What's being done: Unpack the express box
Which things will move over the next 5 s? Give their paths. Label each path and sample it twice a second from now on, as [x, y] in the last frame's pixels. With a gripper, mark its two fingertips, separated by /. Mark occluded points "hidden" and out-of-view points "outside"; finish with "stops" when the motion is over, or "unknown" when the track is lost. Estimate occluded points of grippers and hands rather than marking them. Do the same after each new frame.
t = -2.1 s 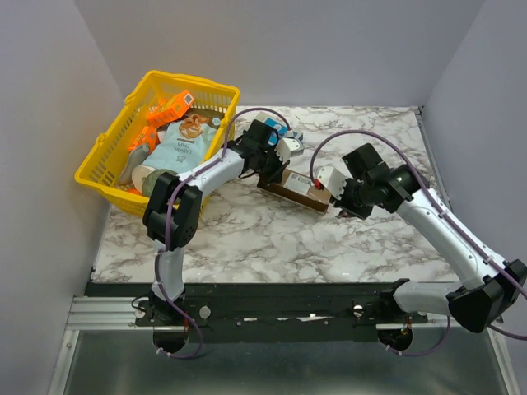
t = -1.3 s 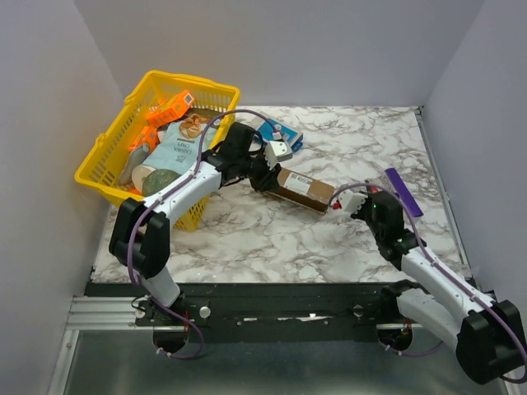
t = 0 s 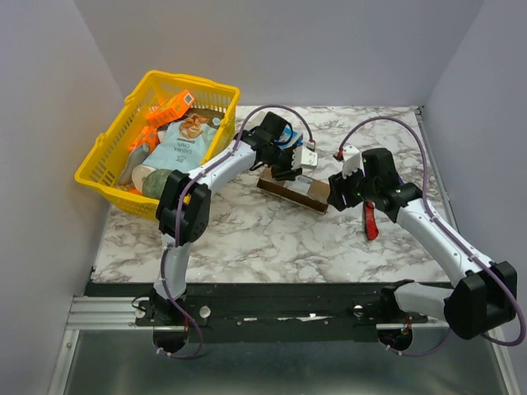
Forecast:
robot's left gripper: [295, 170]/[294, 179] [271, 150]/[271, 150] [252, 181]/[252, 181] [259, 219]/[259, 220] [271, 201]/[271, 201] [281, 205]/[281, 205] [280, 204]/[280, 204] [281, 204]/[281, 204] [280, 201]/[281, 201] [274, 162]/[288, 178] [262, 166]/[280, 179]
robot's right gripper: [328, 200]/[340, 192] [340, 202]/[340, 202] [336, 198]/[336, 198] [326, 158]/[327, 158] [326, 162]/[329, 160] [316, 189]/[318, 188] [324, 212]/[325, 211] [313, 187]/[313, 186] [322, 213]/[323, 212] [318, 198]/[330, 191] [316, 211]/[328, 211]

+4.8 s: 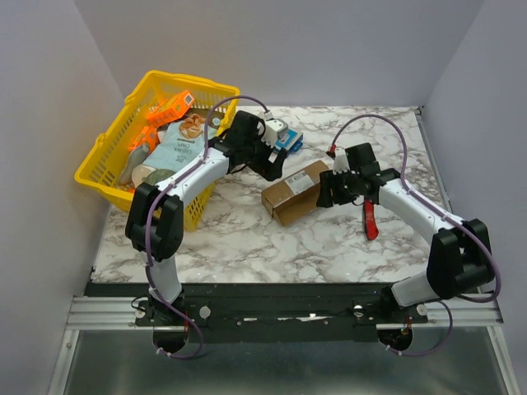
brown cardboard express box: [295, 193] [295, 193] [292, 190] [295, 184] [303, 185] [310, 188] [312, 190] [314, 195] [301, 194] stops
robot's left gripper: [264, 161]/[281, 175] [265, 173]/[282, 185] [266, 182]/[283, 193] [266, 188]/[283, 200] [300, 159]/[308, 173] [301, 179]/[312, 199] [285, 175]/[301, 193] [277, 177]/[293, 191] [285, 183]/[298, 197] stops
robot's right gripper: [318, 204]/[331, 201] [308, 205]/[318, 209] [310, 201]/[317, 206] [314, 192]/[314, 192] [331, 178]/[331, 178] [340, 186]/[340, 186] [343, 187]/[343, 187] [357, 199]/[357, 199] [362, 136]/[372, 133] [313, 165]/[314, 160] [299, 162]/[300, 160]

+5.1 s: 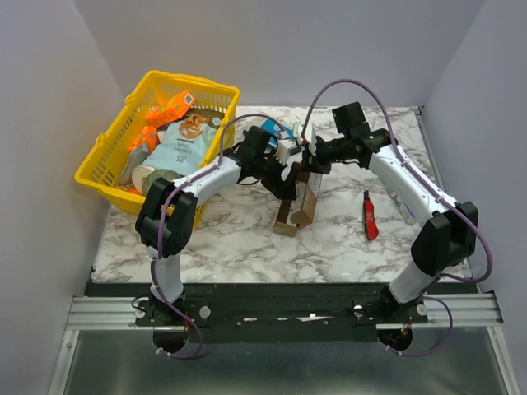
brown cardboard express box: [298, 196] [312, 203] [328, 213] [330, 214] [330, 214] [321, 210] [317, 209] [316, 207] [320, 205] stops
robot's left gripper: [284, 184]/[296, 197] [275, 186]/[286, 196] [275, 185]/[291, 196] [293, 183]/[309, 197] [303, 186]/[322, 202] [299, 194]/[314, 205] [288, 194]/[296, 197] [278, 191]/[284, 192] [264, 188]/[272, 192] [264, 182]/[274, 187] [267, 172]/[276, 179]
robot's right gripper: [300, 169]/[300, 168] [318, 191]/[318, 190] [323, 201]/[323, 200] [334, 201]/[336, 196] [348, 191]/[362, 183] [345, 199]/[356, 191] [344, 199]/[354, 193] [344, 194]/[353, 187] [332, 175]/[338, 169] [318, 180]/[329, 175] [306, 196]/[315, 198]

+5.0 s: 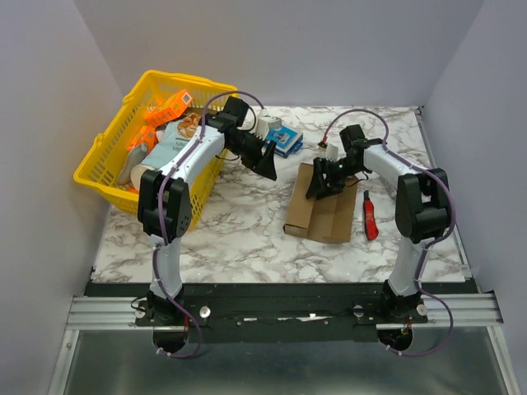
brown cardboard express box: [320, 205] [324, 194] [326, 197] [324, 200] [319, 203] [317, 203] [320, 201] [323, 202] [326, 198] [326, 197] [324, 194]
white box with geometric pattern: hidden [307, 202] [331, 203] hidden hidden hidden hidden hidden hidden hidden hidden
robot's left gripper: [267, 171]/[276, 178] [266, 174]/[275, 181] [258, 157]/[272, 168] [253, 154]/[265, 173] [279, 174]/[283, 200] [290, 158]/[297, 184] [308, 177]/[308, 177] [310, 182]/[310, 182] [305, 176]/[305, 176] stops
robot's right gripper: [307, 196]/[316, 198] [305, 187]/[305, 187] [314, 200]/[314, 200] [321, 212]/[321, 208] [324, 220]/[323, 192] [325, 223]/[326, 196] [325, 225]/[326, 201] [322, 212]/[322, 202] [323, 222]/[321, 213] [322, 229]/[318, 213] [316, 218]/[315, 206]

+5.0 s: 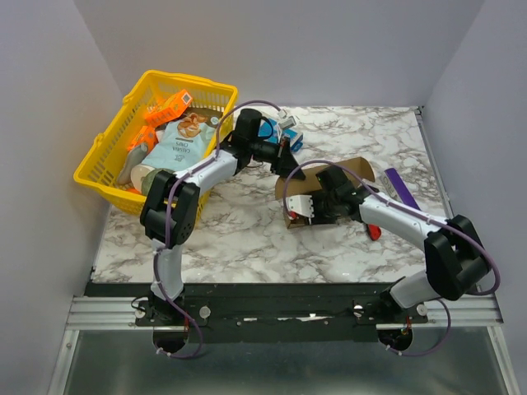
brown cardboard express box: [324, 194] [325, 196] [324, 194] [325, 196] [327, 197] [329, 204] [328, 210] [286, 175] [285, 180] [279, 186] [277, 188]
white box with geometric pattern: hidden hidden hidden hidden [336, 211] [341, 216] [341, 191] [367, 208] [352, 211] stops
robot's left gripper: [306, 176]/[306, 176] [306, 178]/[306, 178] [306, 175]/[306, 175] [307, 176]/[307, 176] [308, 176]/[308, 176] [309, 177]/[309, 177] [307, 178]/[307, 178] [265, 162]/[266, 162] [265, 173]/[272, 178] [267, 149]/[282, 163] [242, 85]/[268, 98]
robot's right gripper: [316, 217]/[315, 206] [313, 217]/[312, 204] [310, 206]/[309, 203] [317, 216]/[315, 210] [317, 222]/[314, 206] [318, 228]/[316, 219] [313, 187]/[314, 176] [349, 185]/[357, 181] [333, 196]/[346, 195] [366, 142]/[392, 139] [400, 90]/[434, 91]

